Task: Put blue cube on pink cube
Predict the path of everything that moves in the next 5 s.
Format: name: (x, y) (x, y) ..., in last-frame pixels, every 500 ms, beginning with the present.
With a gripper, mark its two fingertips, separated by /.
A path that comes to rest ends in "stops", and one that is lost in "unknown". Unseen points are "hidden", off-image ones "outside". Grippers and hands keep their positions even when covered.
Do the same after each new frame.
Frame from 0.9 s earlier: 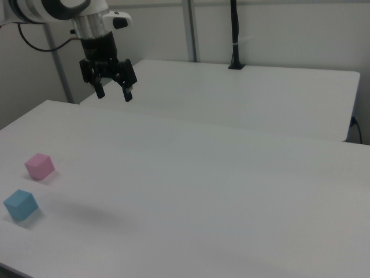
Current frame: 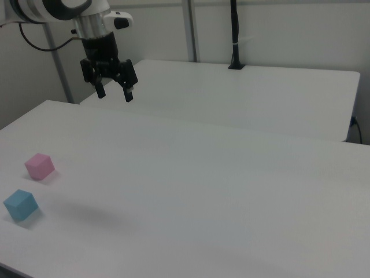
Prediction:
blue cube: (21, 205) (21, 205) (21, 205) (21, 205) (21, 205) (21, 205) (21, 205) (21, 205) (19, 198) (13, 176) (8, 154)
black robot gripper: (102, 97)/(129, 100) (69, 95)/(94, 98) (35, 93)/(59, 96) (20, 115)/(40, 119) (10, 146)/(25, 151) (0, 175)/(11, 182) (5, 185)/(17, 191) (9, 194)/(23, 200) (10, 194)/(25, 199) (5, 172)/(18, 178) (1, 151)/(12, 156)

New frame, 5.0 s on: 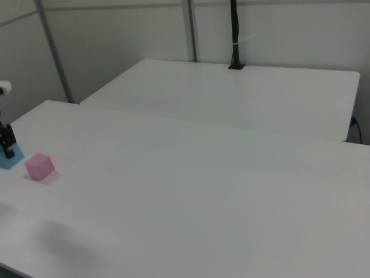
blue cube: (7, 155) (20, 140) (31, 126) (27, 135) (27, 141) (29, 146) (30, 149) (31, 152) stops
black robot gripper: (0, 152)/(11, 157) (11, 137)/(25, 142) (21, 123)/(37, 128) (18, 132)/(32, 137) (19, 139)/(32, 143) (20, 142)/(33, 147) (18, 138)/(33, 143) (16, 135)/(33, 139) (26, 117)/(46, 121) (49, 84)/(75, 87) (77, 92)/(104, 96)

